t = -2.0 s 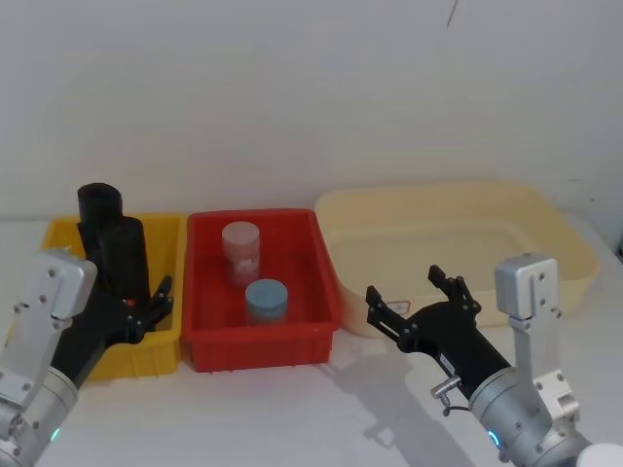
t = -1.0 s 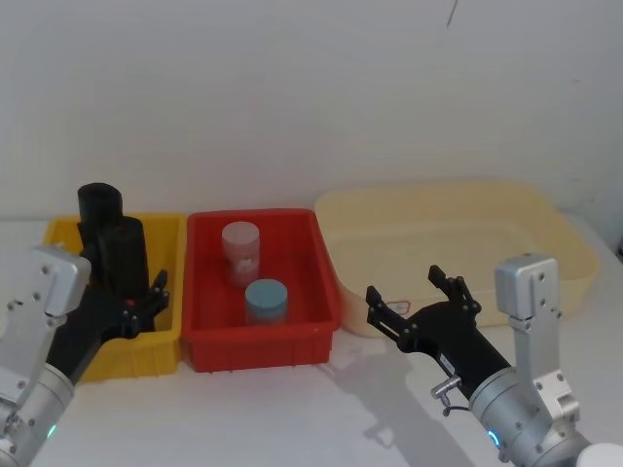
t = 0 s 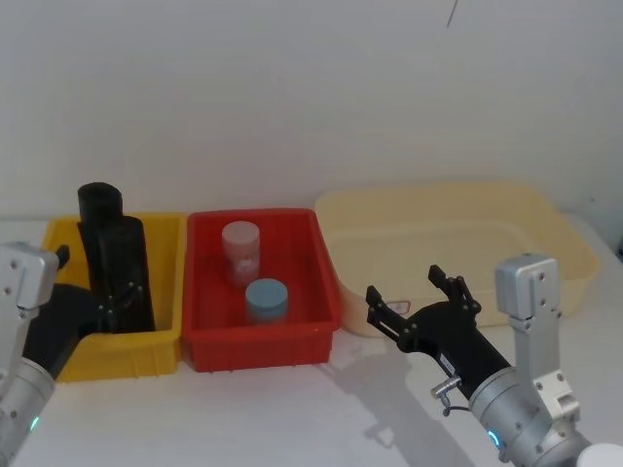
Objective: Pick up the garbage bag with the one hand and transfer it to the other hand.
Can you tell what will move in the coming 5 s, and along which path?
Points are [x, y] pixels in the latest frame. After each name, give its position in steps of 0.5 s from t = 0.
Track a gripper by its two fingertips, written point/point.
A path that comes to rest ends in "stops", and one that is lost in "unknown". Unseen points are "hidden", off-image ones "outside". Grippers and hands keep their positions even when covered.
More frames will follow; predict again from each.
black garbage bag roll: [127, 277] [130, 276] [133, 273] [138, 266] [162, 200] [217, 157] [297, 172] [331, 198] [340, 208] stops
robot's left gripper: [74, 245]/[143, 267] [94, 235]/[158, 256] [119, 237]/[158, 249] [133, 224]/[161, 234] [160, 150]/[187, 166] [226, 106]/[252, 126] [308, 127]/[330, 145] [340, 154]/[361, 169] [348, 164]/[370, 179] stops
robot's right gripper: [370, 287]/[430, 265] [370, 287]/[431, 265] [370, 287]/[431, 265] [370, 287]/[430, 265] [370, 287]/[430, 265] [370, 287]/[430, 265] [370, 287]/[430, 265] [370, 287]/[430, 265] [359, 283]/[421, 259] [320, 285]/[383, 255] [313, 269]/[376, 239]

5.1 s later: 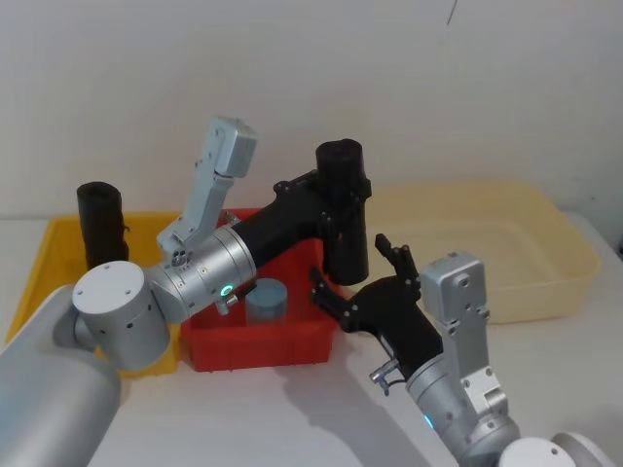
black garbage bag roll: [343, 212] [343, 212] [344, 212] [346, 212] [350, 210] [357, 203] [375, 195] [431, 190] [473, 233] [481, 244] [469, 245]
robot's left gripper: [352, 168]/[373, 182] [352, 168]/[373, 182] [352, 168]/[373, 182] [352, 168]/[373, 182] [352, 168]/[373, 182] [344, 163]/[382, 187] [339, 161]/[386, 191] [339, 161]/[386, 191] [339, 161]/[386, 191] [313, 154]/[363, 182] [252, 150]/[308, 176]
robot's right gripper: [314, 264]/[377, 235] [313, 256]/[375, 228] [320, 243]/[381, 219] [315, 241]/[372, 217] [322, 233]/[355, 219] [323, 229]/[356, 215] [346, 217]/[378, 206] [417, 191]/[449, 185] [464, 174]/[523, 167] [450, 155]/[514, 145] [392, 182]/[453, 164]

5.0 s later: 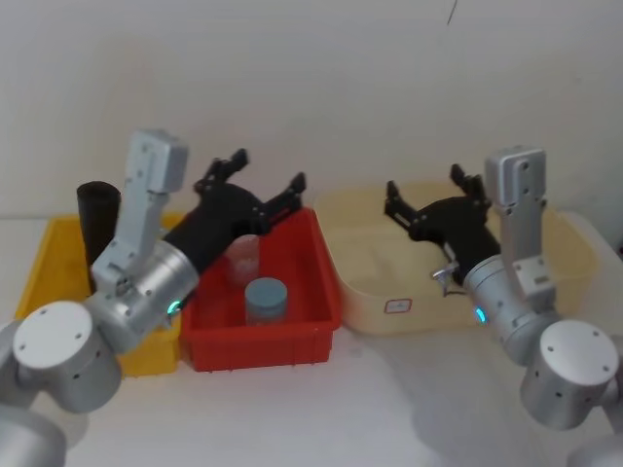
clear jar with blue lid: [267, 306] [267, 306] [267, 306] [267, 306] [267, 306] [267, 306] [268, 306] [270, 305] [271, 298] [276, 279] [308, 215]
robot's left gripper: [252, 150]/[308, 176] [159, 157]/[223, 179] [89, 167]/[159, 185] [65, 171]/[138, 187] [58, 172]/[132, 188] stops
robot's right gripper: [392, 182]/[453, 164] [334, 223]/[392, 195] [301, 259]/[354, 223] [278, 276]/[329, 239] [259, 284]/[307, 247] [249, 292]/[296, 254] [245, 301]/[291, 263] [243, 303]/[290, 267] [251, 297]/[283, 277] [251, 266]/[284, 251] [290, 188]/[325, 179]

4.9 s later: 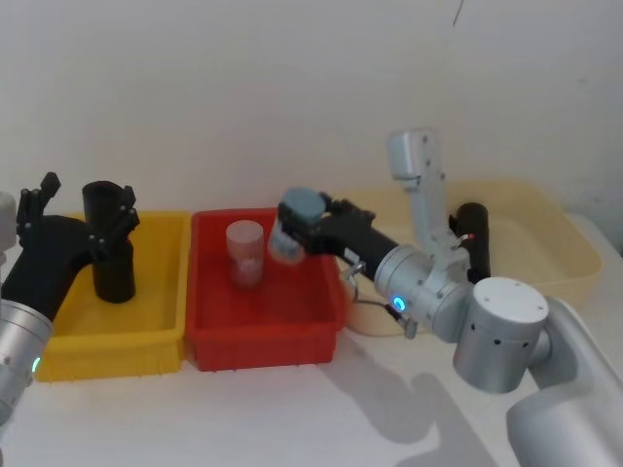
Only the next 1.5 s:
clear jar with blue lid: [296, 226] [354, 172] [383, 212] [400, 235]
robot's right gripper: [278, 203]/[313, 193] [344, 152]/[381, 144] [378, 163]/[423, 149] [386, 181]/[441, 163]

